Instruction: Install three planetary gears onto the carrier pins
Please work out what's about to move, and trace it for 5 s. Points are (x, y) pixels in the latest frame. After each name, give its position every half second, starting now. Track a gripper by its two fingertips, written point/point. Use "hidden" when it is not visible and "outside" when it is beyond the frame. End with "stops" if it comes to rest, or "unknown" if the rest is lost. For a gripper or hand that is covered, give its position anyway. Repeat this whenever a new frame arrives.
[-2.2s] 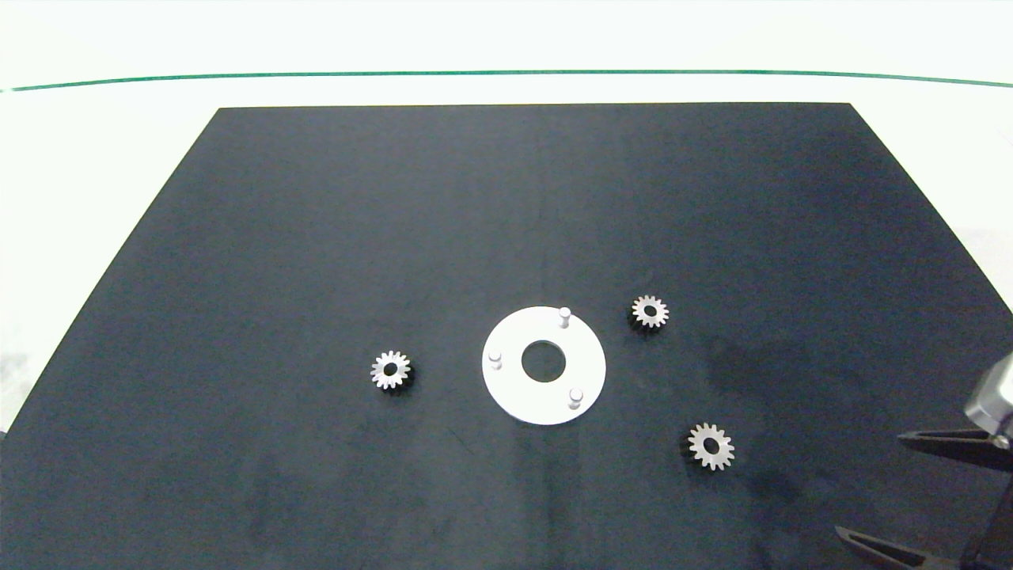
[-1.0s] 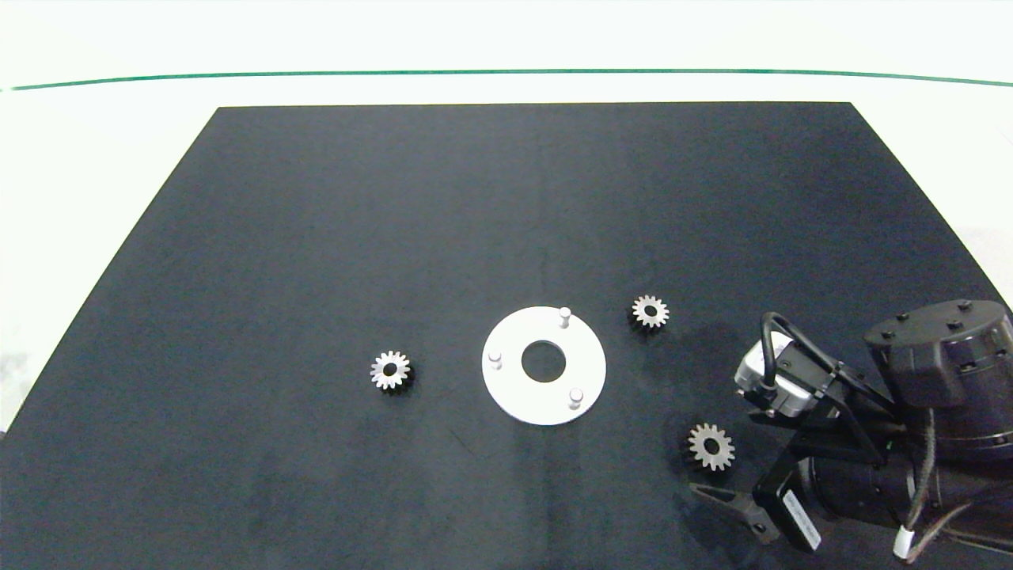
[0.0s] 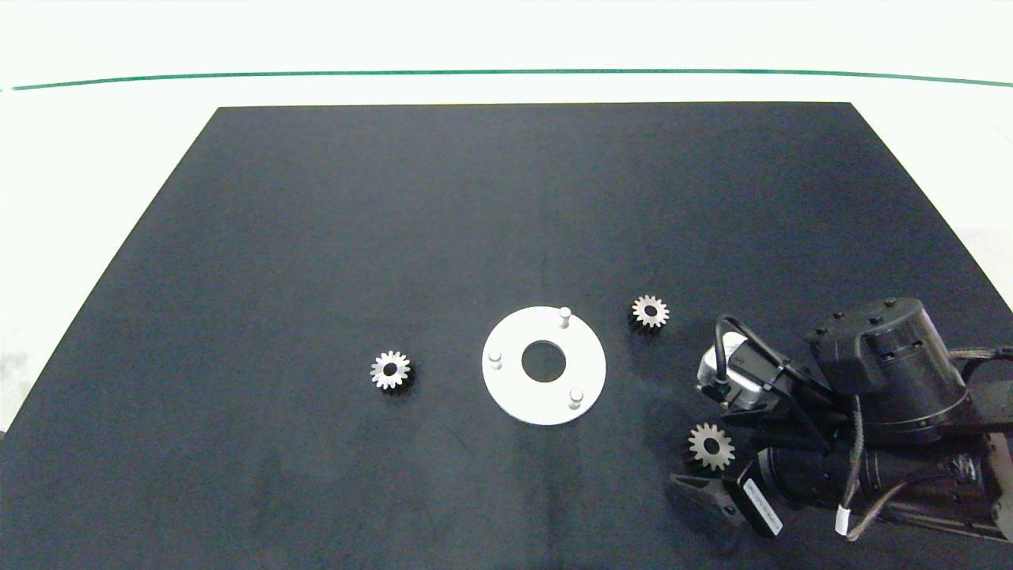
small metal gear: (711, 448) (709, 448) (707, 447) (706, 446) (706, 446) (707, 445) (709, 429) (692, 388) (632, 381) (599, 392) (588, 395)
robot's right gripper: (677, 472)/(723, 415) (676, 464)/(715, 421) (681, 458)/(711, 424) (685, 453)/(707, 430) (690, 448)/(702, 435) (695, 446)/(700, 440) (704, 435)/(707, 433) (686, 378)/(688, 375) (626, 376)/(628, 373) (593, 384)/(595, 382) (579, 384)/(581, 381)

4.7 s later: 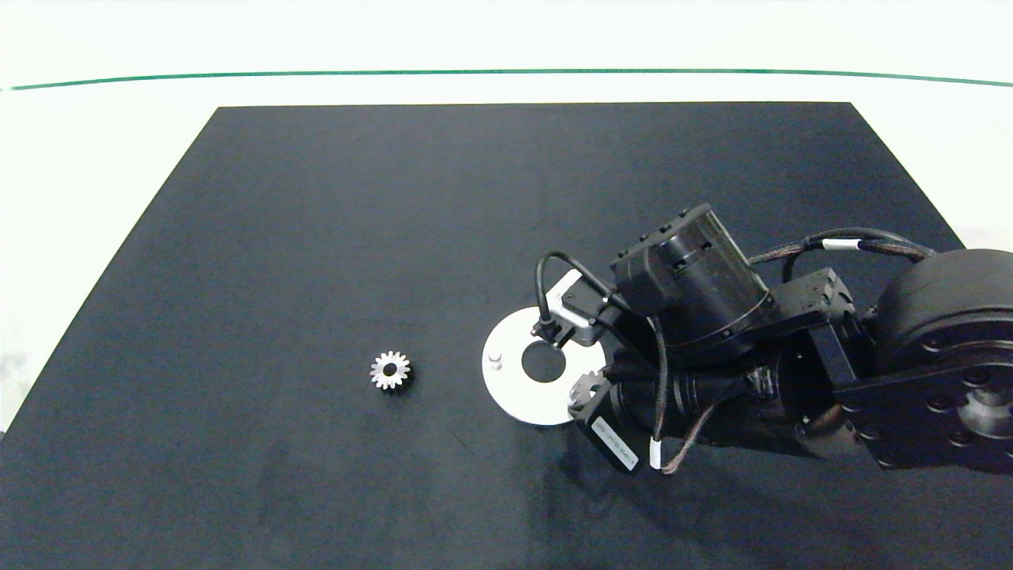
robot's right gripper: (587, 388)/(589, 385) (576, 386)/(578, 383) (572, 387)/(574, 384) (567, 383)/(569, 380) (568, 386)/(570, 384) (538, 422)/(599, 353) (596, 384)/(663, 318) (668, 316)/(739, 275) (641, 327)/(706, 289) (624, 328)/(688, 293) (620, 322)/(676, 292)

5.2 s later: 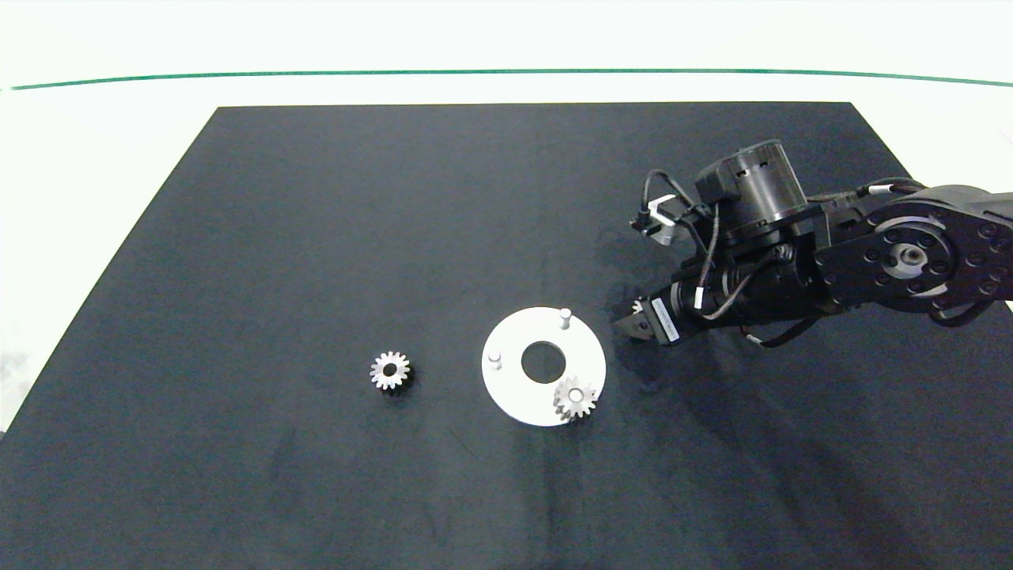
small metal gear: (649, 314) (649, 314) (649, 314) hidden hidden hidden hidden (613, 294) (586, 303) (576, 312) hidden
robot's right gripper: (622, 320)/(674, 293) (627, 321)/(669, 298) (631, 321)/(663, 304) (630, 313)/(652, 302) (636, 314)/(648, 308) (642, 315)/(646, 313) (645, 303)/(647, 302) (603, 284)/(605, 283) (579, 294)/(582, 292) (567, 304)/(569, 303) (560, 300)/(563, 299)

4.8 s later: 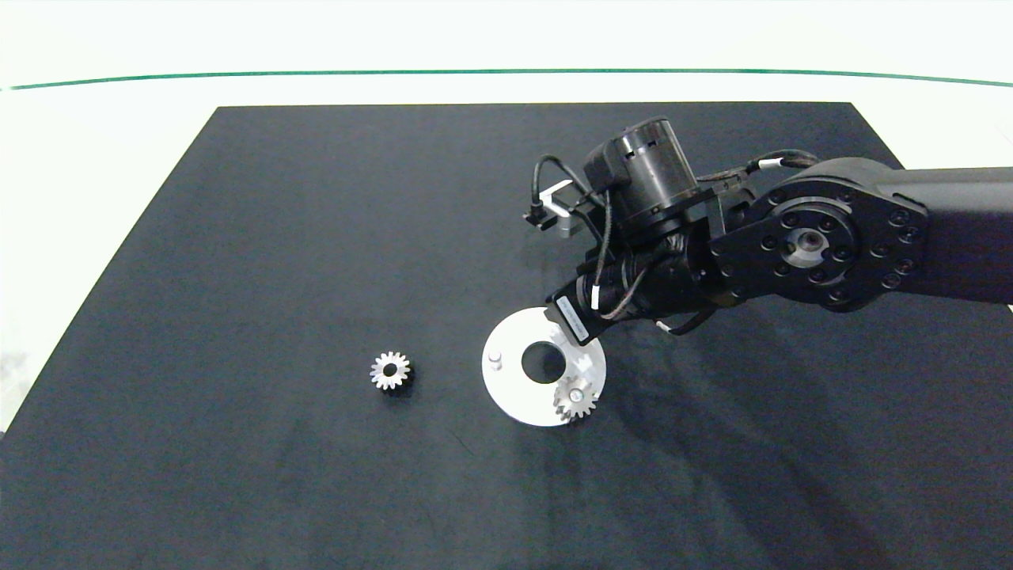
robot's left gripper: outside outside outside outside outside outside (114, 438)/(214, 505) (262, 396)/(341, 462) (324, 376)/(398, 434) (353, 355)/(424, 405) (363, 351)/(430, 397)
robot's right gripper: (562, 299)/(564, 297) (560, 304)/(562, 302) (559, 305)/(561, 304) (528, 330)/(590, 287) (557, 322)/(626, 276) (974, 335)/outside outside stops

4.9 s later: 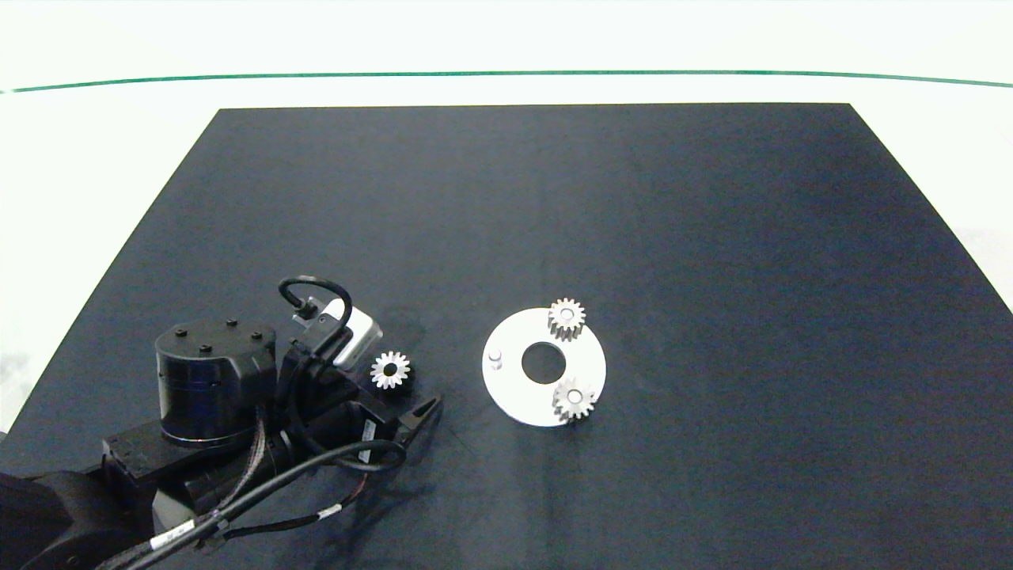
small metal gear: (391, 372) (391, 372) (391, 372) (391, 372) (396, 375) (396, 374) (396, 372) (396, 370) (404, 365) (433, 347) (474, 356)
robot's left gripper: (362, 351)/(431, 398) (366, 357)/(423, 395) (375, 361)/(420, 393) (381, 364)/(416, 389) (385, 368)/(411, 385) (392, 369)/(406, 379) (396, 369)/(402, 373) (398, 371)/(398, 371) (404, 368)/(404, 368) (432, 347)/(432, 347) (471, 352)/(471, 352)

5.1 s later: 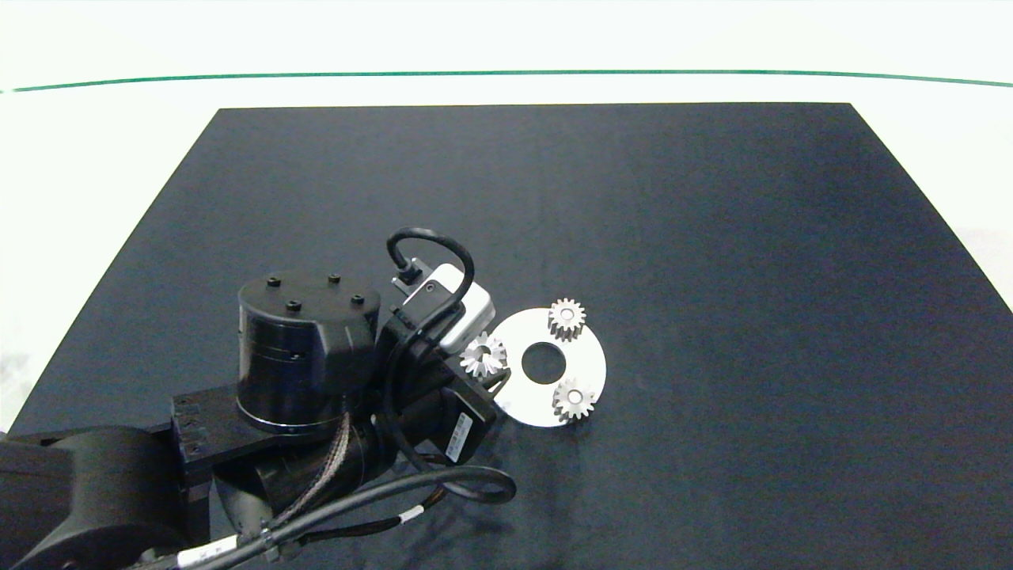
robot's left gripper: (480, 357)/(480, 357) (498, 355)/(498, 355) (494, 351)/(494, 351) (493, 351)/(493, 351) (495, 350)/(495, 350) (496, 349)/(496, 349) (494, 349)/(494, 349) (489, 345)/(489, 345) (457, 318)/(524, 374) (453, 317)/(521, 372) (341, 294)/(423, 354)

